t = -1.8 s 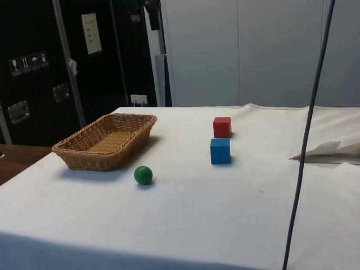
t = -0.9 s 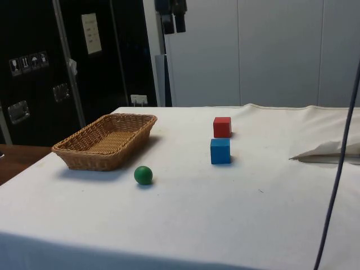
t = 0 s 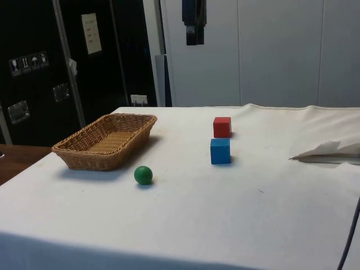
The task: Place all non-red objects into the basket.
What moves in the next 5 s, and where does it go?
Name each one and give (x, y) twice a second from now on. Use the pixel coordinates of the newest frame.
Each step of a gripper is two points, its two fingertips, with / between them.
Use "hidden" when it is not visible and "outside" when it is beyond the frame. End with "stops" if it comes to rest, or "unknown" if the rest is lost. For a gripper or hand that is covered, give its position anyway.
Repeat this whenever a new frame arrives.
black two-finger gripper: (191, 44)/(199, 43) (205, 60)/(209, 56) (214, 77)/(216, 70) (217, 97)/(218, 88) (219, 117)/(220, 107) (220, 134)/(221, 122) (220, 144)/(221, 132) (219, 154)/(219, 141) (217, 160)/(219, 147) (217, 158)/(218, 145) (217, 156)/(218, 143)

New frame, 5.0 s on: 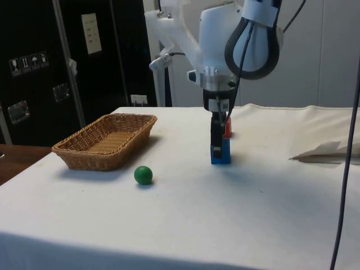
blue cube: (220, 151) (220, 151) (214, 147) (207, 141) (193, 125) (173, 105) (154, 84) (130, 64) (108, 53) (100, 70) (100, 86)
black two-finger gripper: (217, 156)/(218, 143) (217, 156)/(218, 147) (211, 152)/(213, 143) (205, 145)/(208, 137) (190, 129)/(194, 121) (170, 108)/(175, 102) (150, 87)/(156, 82) (126, 66)/(133, 62) (103, 55)/(112, 51) (95, 73)/(104, 68) (95, 90)/(104, 84)

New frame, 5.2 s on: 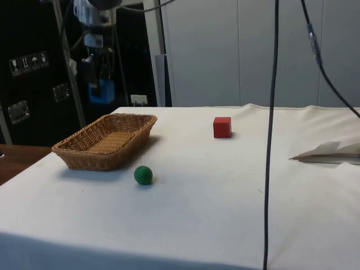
blue cube: (102, 92) (112, 106) (117, 120) (117, 127) stops
black two-finger gripper: (96, 95)/(106, 89) (106, 110)/(115, 104) (112, 123)/(120, 117) (110, 128)/(122, 119) (108, 126)/(122, 115) (105, 118)/(121, 108) (101, 109)/(118, 101) (93, 102)/(113, 94) (84, 97)/(106, 91) (81, 95)/(105, 90) (85, 95)/(108, 91)

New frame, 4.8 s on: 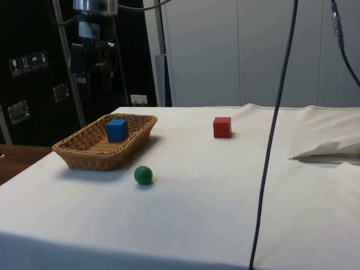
green ball: (143, 175) (143, 175) (143, 175) (143, 175) (143, 175) (143, 175) (143, 175) (143, 175) (143, 174) (142, 168) (141, 162)
black two-finger gripper: (83, 94)/(107, 89) (87, 97)/(109, 92) (95, 106)/(112, 99) (103, 116)/(115, 106) (111, 128)/(120, 116) (119, 145)/(126, 131) (129, 161)/(133, 145) (135, 173)/(138, 156) (139, 182)/(142, 165) (139, 177)/(142, 162) (139, 172)/(141, 158)

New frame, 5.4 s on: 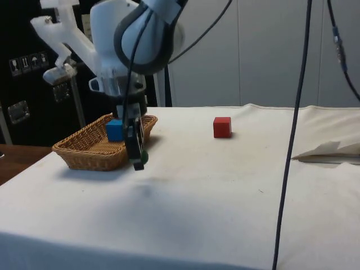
green ball: (139, 157) (132, 139) (113, 119) (96, 124) (90, 128) (95, 131) (100, 138) (110, 140) (124, 137) (130, 136) (130, 136)
black two-finger gripper: (139, 168)/(141, 156) (130, 149)/(133, 138) (111, 128)/(115, 119) (93, 133)/(98, 124) (88, 137)/(93, 128) (93, 140)/(98, 131) (98, 145)/(103, 135) (97, 146)/(105, 134) (97, 139)/(106, 126) (98, 126)/(108, 115) (99, 113)/(110, 103)

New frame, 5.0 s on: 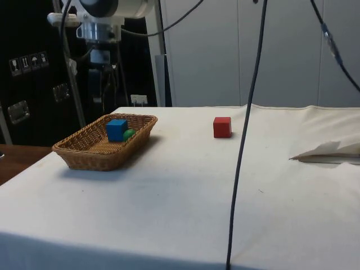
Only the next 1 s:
black two-finger gripper: (99, 113)/(110, 103) (104, 100)/(117, 92) (107, 97)/(122, 90)

